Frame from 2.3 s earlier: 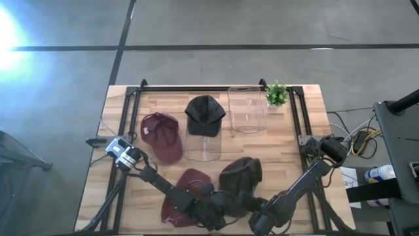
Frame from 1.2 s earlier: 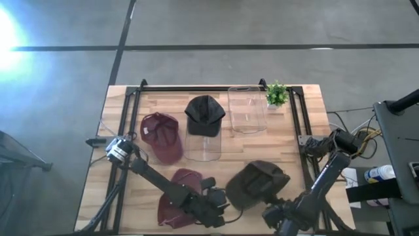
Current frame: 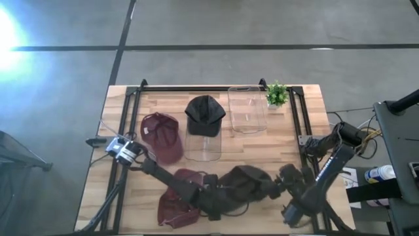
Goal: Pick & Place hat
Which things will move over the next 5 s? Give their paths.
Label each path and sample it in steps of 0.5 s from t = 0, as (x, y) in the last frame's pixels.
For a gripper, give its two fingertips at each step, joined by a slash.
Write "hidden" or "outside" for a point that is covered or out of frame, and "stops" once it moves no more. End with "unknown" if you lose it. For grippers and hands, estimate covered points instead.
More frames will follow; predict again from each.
black baseball cap: (244, 187) (242, 189) (240, 191) (237, 188) (235, 186) (233, 186) (231, 186) (230, 184) (230, 179) (229, 174) (227, 166)
robot's left gripper: (221, 194)/(222, 202) (215, 195)/(216, 203) (222, 195)/(222, 203) (223, 190)/(225, 197) (235, 187)/(238, 195) (223, 185)/(224, 193) (213, 195)/(211, 202) (215, 192)/(214, 200) (227, 193)/(227, 201) (225, 184)/(226, 193) (226, 181)/(228, 189)
robot's right gripper: (277, 174)/(284, 171) (269, 187)/(275, 184) (244, 187)/(248, 185) (238, 189)/(240, 185) (251, 181)/(254, 175) (249, 178)/(249, 169) (245, 176)/(246, 168) (246, 166)/(246, 165) (241, 161)/(241, 161) (240, 160)/(240, 160) (228, 157)/(228, 157)

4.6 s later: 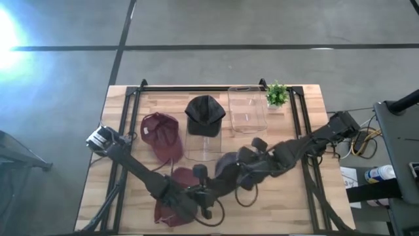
black baseball cap: (229, 173) (226, 165) (227, 167) (229, 168) (230, 170) (236, 168) (239, 167) (235, 171) (232, 176) (228, 172) (228, 172)
robot's left gripper: (224, 182)/(226, 191) (225, 175)/(227, 184) (217, 172)/(221, 180) (227, 196)/(228, 204) (228, 160)/(233, 166) (223, 157)/(229, 163) (219, 182)/(223, 189) (217, 181)/(222, 189) (223, 181)/(224, 189) (216, 182)/(216, 190) (218, 185)/(219, 193)
robot's right gripper: (239, 160)/(239, 160) (223, 161)/(223, 161) (234, 162)/(234, 162) (226, 160)/(226, 160) (223, 173)/(223, 173) (229, 172)/(229, 172) (245, 168)/(245, 168) (246, 177)/(246, 177) (245, 171)/(245, 171) (235, 168)/(235, 168) (232, 164)/(238, 161)

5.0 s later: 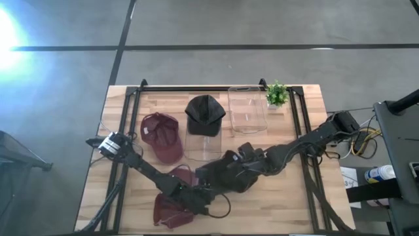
black baseball cap: (228, 172) (229, 173) (230, 173) (229, 174) (225, 176) (220, 178) (216, 181) (215, 182) (215, 182) (213, 183) (210, 185)
robot's left gripper: (218, 185)/(219, 193) (216, 181)/(216, 189) (211, 180)/(211, 187) (213, 177)/(212, 185) (214, 180)/(214, 187) (216, 174)/(216, 181) (207, 167)/(207, 175) (205, 184)/(204, 192) (206, 186)/(205, 193) (209, 184)/(209, 191) (209, 183)/(209, 191)
robot's right gripper: (232, 164)/(238, 161) (248, 165)/(257, 156) (261, 166)/(269, 158) (256, 174)/(263, 168) (231, 173)/(237, 167) (219, 181)/(223, 174) (223, 178)/(225, 168) (233, 171)/(233, 161) (239, 168)/(239, 159) (227, 183)/(226, 174) (214, 192)/(213, 182)

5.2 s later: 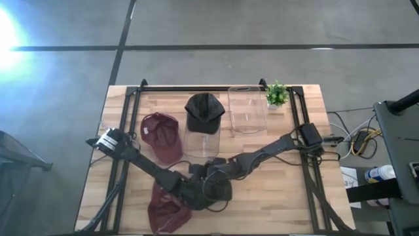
black baseball cap: (209, 186) (208, 185) (205, 185) (208, 187) (215, 191) (218, 191) (224, 192) (232, 193) (231, 193) (230, 193) (236, 197)
black baseball cap: (204, 113) (204, 113) (204, 113) (204, 113) (204, 113) (204, 113) (206, 115) (208, 119) (209, 122) stops
clear plastic tray: (202, 134) (202, 134) (202, 134) (202, 134) (202, 134) (202, 134) (201, 136) (200, 139) (200, 142) stops
robot's left gripper: (209, 181)/(209, 188) (194, 175)/(194, 183) (185, 173)/(186, 180) (192, 184)/(193, 192) (206, 179)/(207, 187) (225, 169)/(227, 176) (210, 174)/(211, 181) (206, 181)/(208, 188) (220, 175)/(222, 183) (227, 178)/(230, 185) (216, 181)/(219, 188)
robot's right gripper: (214, 191)/(213, 181) (215, 190)/(214, 181) (218, 188)/(218, 179) (222, 193)/(222, 184) (229, 192)/(229, 183) (234, 196)/(234, 187) (240, 194)/(242, 185) (247, 189)/(249, 180) (246, 186)/(247, 176) (237, 188)/(240, 179) (247, 193)/(249, 184)

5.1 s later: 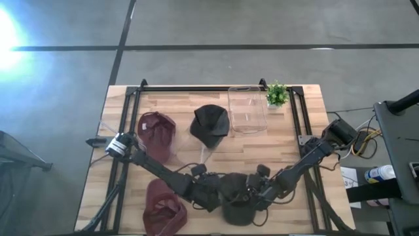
robot's left gripper: (216, 181)/(219, 188) (233, 180)/(236, 188) (236, 193)/(238, 200) (231, 196)/(233, 203) (232, 195)/(235, 202) (232, 196)/(235, 203) (234, 196)/(238, 204) (231, 191)/(234, 198) (222, 189)/(225, 196) (232, 184)/(235, 191) (213, 199)/(218, 206)
robot's right gripper: (248, 192)/(250, 183) (248, 192)/(249, 182) (251, 185)/(253, 175) (251, 185)/(252, 176) (249, 191)/(250, 181) (244, 186)/(245, 176) (245, 192)/(245, 182) (250, 193)/(250, 184) (253, 193)/(253, 183) (252, 195)/(251, 185) (250, 197)/(248, 187)

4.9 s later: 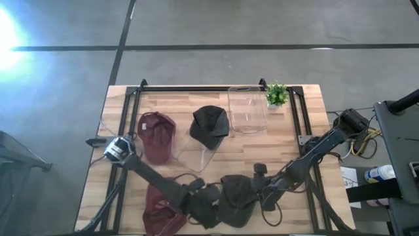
black baseball cap: (236, 200) (236, 200) (237, 200) (237, 200) (238, 201) (240, 198) (240, 195) (239, 193) (239, 190) (236, 177) (228, 163)
robot's left gripper: (217, 197)/(220, 204) (214, 199)/(220, 204) (219, 200)/(224, 204) (221, 201)/(226, 204) (225, 202)/(226, 203) (224, 200)/(224, 201) (226, 192)/(226, 192) (224, 192)/(224, 192) (222, 191)/(222, 191) (217, 179)/(217, 179) (207, 158)/(207, 158)
robot's right gripper: (250, 196)/(249, 186) (251, 199)/(250, 189) (251, 198)/(250, 188) (253, 196)/(251, 186) (253, 196)/(251, 186) (245, 193)/(246, 184) (241, 193)/(242, 185) (241, 190)/(241, 181) (253, 179)/(254, 170) (261, 175)/(263, 167) (253, 179)/(256, 172)

